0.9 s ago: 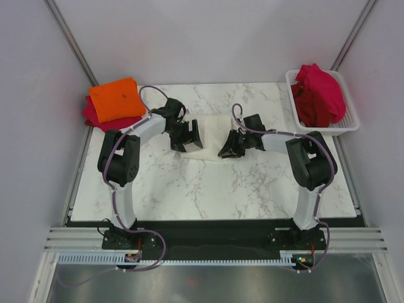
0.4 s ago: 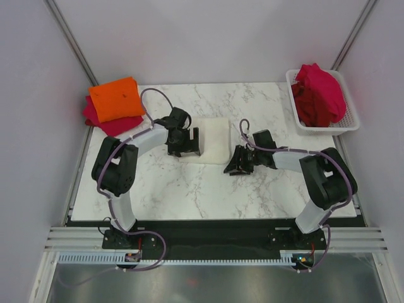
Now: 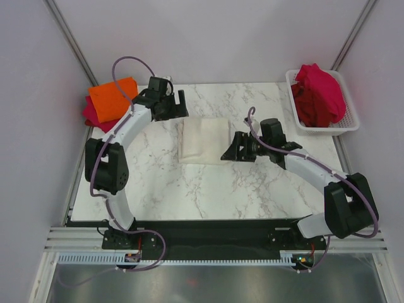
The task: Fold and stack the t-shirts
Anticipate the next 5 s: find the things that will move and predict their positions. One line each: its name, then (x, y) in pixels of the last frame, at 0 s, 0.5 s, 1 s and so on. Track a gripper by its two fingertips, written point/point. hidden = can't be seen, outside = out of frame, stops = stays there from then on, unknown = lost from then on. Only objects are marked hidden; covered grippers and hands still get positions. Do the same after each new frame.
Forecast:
folded white t-shirt: (205, 141) (205, 141) (206, 142) (197, 137) (162, 113) (127, 89) (119, 94) (117, 95) (115, 94) (111, 94) (111, 96)
robot's left gripper: (170, 119)/(188, 115) (176, 131)/(191, 127) (188, 132)/(188, 132) (181, 120)/(181, 120) (161, 93)/(161, 93) (111, 72)/(111, 72) (95, 84)/(95, 84) (93, 85)/(93, 85) (90, 87)/(90, 87) (83, 93)/(83, 93) (77, 107)/(89, 101)
robot's right gripper: (222, 158)/(233, 159) (228, 185)/(240, 187) (227, 187)/(236, 189) (224, 187)/(233, 188) (224, 186)/(232, 187) stops

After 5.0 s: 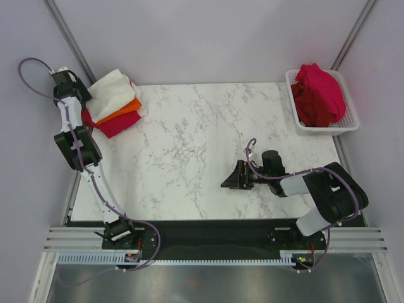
folded white t-shirt: (111, 95) (115, 99) stops
folded orange t-shirt: (114, 100) (119, 103) (122, 105) stops
folded crimson t-shirt: (110, 116) (116, 118) (120, 119) stops
robot's left gripper: (77, 105)/(87, 99) (82, 120)/(96, 108) (89, 125)/(98, 114) (90, 139)/(93, 130) (91, 150)/(92, 148) (107, 143)/(107, 143) (115, 146)/(115, 146) (144, 125)/(144, 125) (161, 134)/(183, 142) (150, 130)/(174, 135) (156, 127)/(179, 138)
robot's right gripper: (222, 185)/(230, 187) (221, 186)/(229, 187) (220, 187)/(228, 187) (219, 187)/(227, 188) (218, 188)/(227, 188) (217, 188)/(226, 188) (217, 188)/(226, 188) (216, 188)/(225, 188) (223, 175)/(237, 173) (248, 137)/(267, 137) (261, 130)/(279, 129)

